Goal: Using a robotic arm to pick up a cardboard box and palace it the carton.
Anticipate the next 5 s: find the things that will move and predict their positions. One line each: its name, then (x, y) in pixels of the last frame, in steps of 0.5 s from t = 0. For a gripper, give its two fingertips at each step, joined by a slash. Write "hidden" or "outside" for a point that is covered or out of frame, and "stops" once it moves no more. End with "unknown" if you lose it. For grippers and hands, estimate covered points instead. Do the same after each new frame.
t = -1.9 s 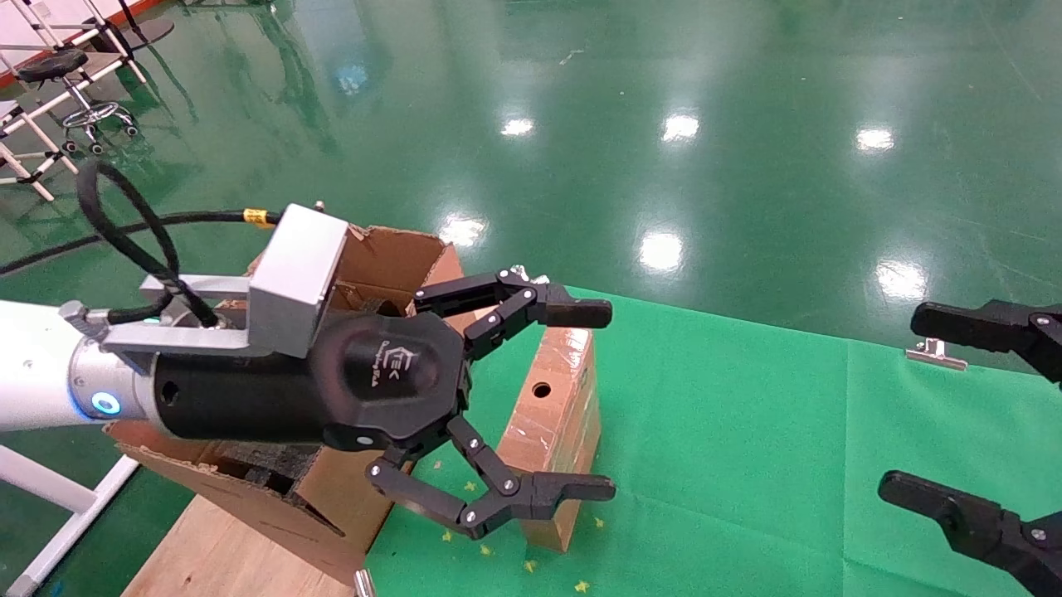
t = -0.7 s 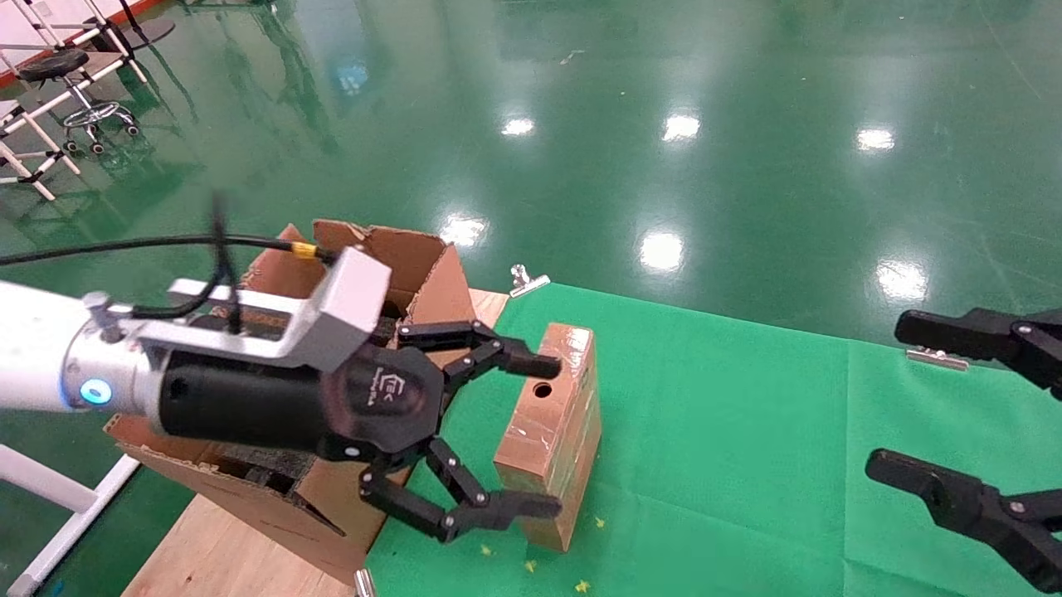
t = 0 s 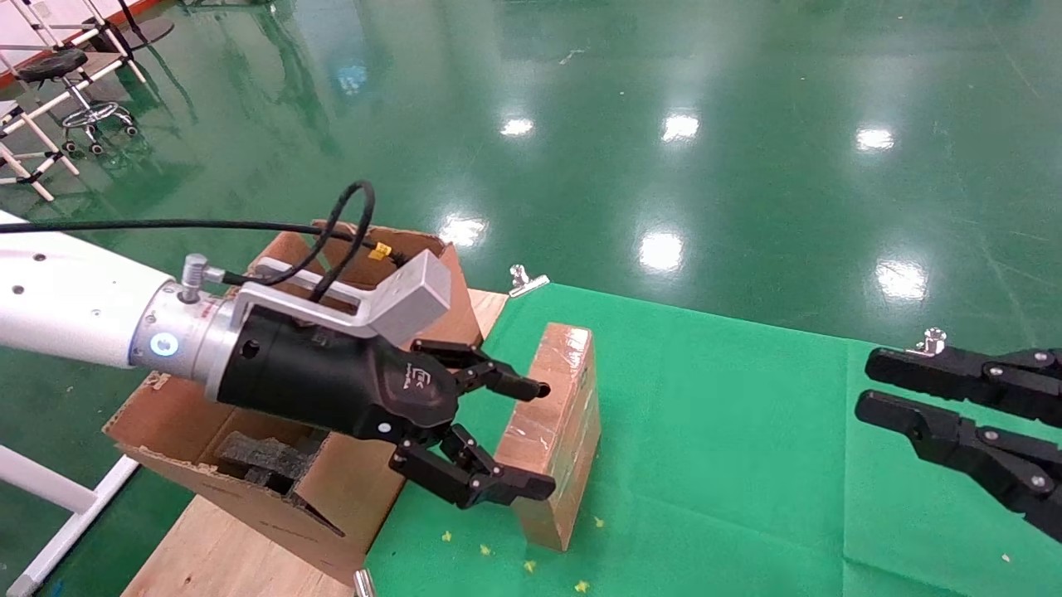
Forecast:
small taped cardboard box: (549, 434) (549, 434) (549, 435) (548, 436) (549, 437) (549, 444) (543, 387) (453, 215) (322, 183) (254, 245) (229, 286)
robot's left gripper: (533, 492)/(529, 408) (555, 439)/(535, 376) (558, 430)/(533, 376) (562, 446)/(538, 391) (563, 450)/(541, 398) (564, 444)/(547, 405) (552, 375)/(543, 360) (451, 166)/(443, 158) (294, 161)/(284, 155) (246, 241)/(236, 236) (223, 266)/(212, 262)
robot's right gripper: (1023, 467)/(1036, 412) (1022, 444)/(1025, 431) (1023, 442)/(1025, 433) (1023, 442)/(1025, 433) (1022, 451)/(1028, 425) (1027, 487)/(1047, 399) (1050, 531)/outside outside stops

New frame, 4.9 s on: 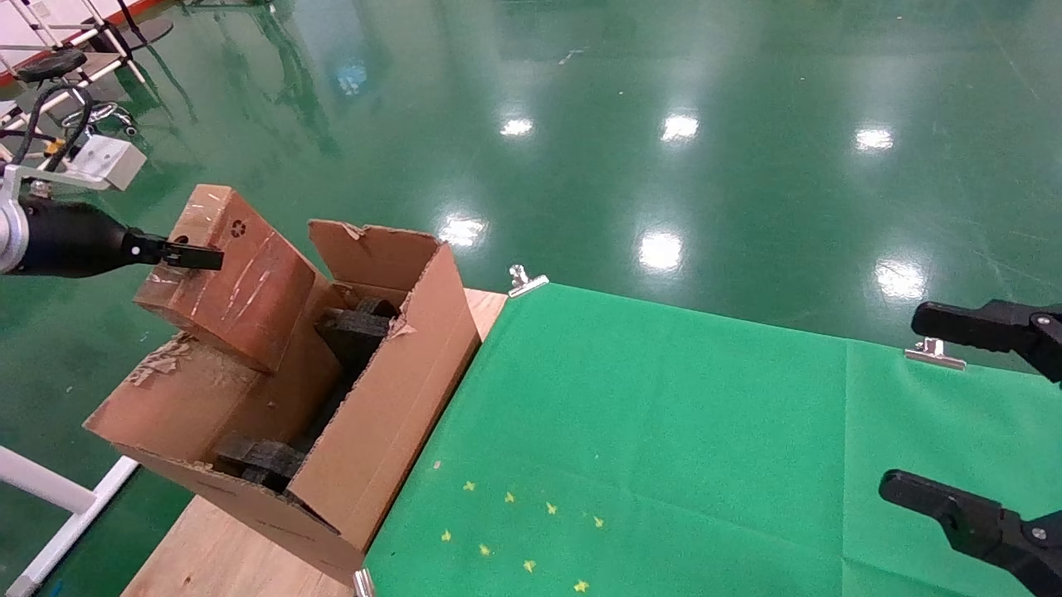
small taped cardboard box: (227, 279) (237, 313) (249, 352) (260, 372) (274, 387) (284, 395) (295, 406) (307, 419) (319, 431) stops
robot's left gripper: (223, 262)/(212, 258) (228, 298)/(218, 293) (235, 331)/(225, 326) (250, 355)/(240, 350) (268, 372)/(258, 368) (280, 382)/(272, 378) (281, 382)/(269, 376) (284, 366)/(257, 354) (324, 273)/(284, 261) (418, 168)/(387, 175) (446, 158)/(418, 166)

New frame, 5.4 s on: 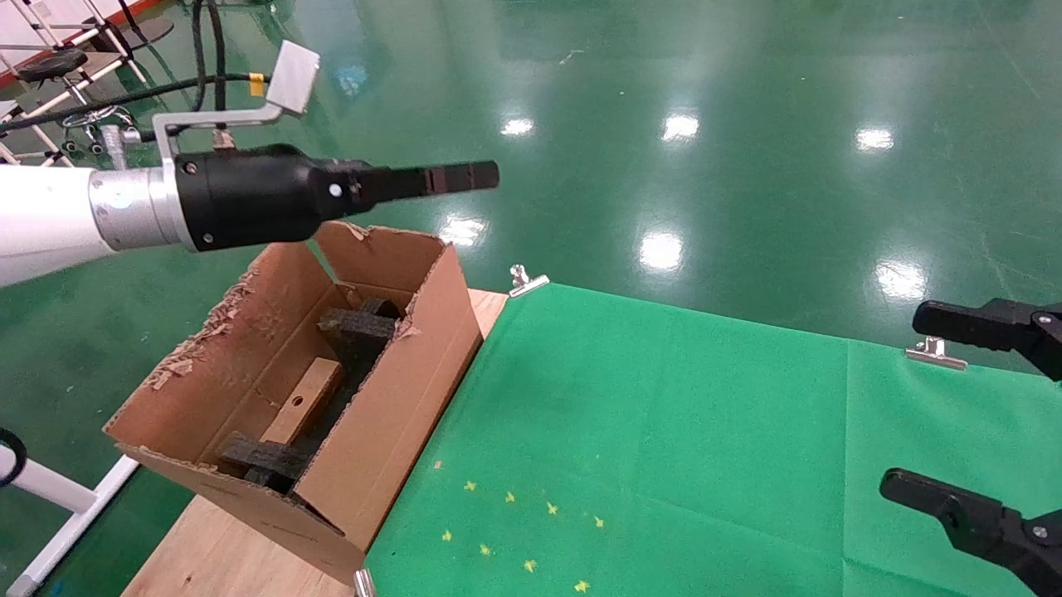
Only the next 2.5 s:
robot's left gripper: (480, 186)/(454, 175) (522, 243)/(501, 200) (557, 335)/(547, 250) (581, 478)/(587, 336) (583, 515)/(594, 359) (583, 503)/(591, 352)

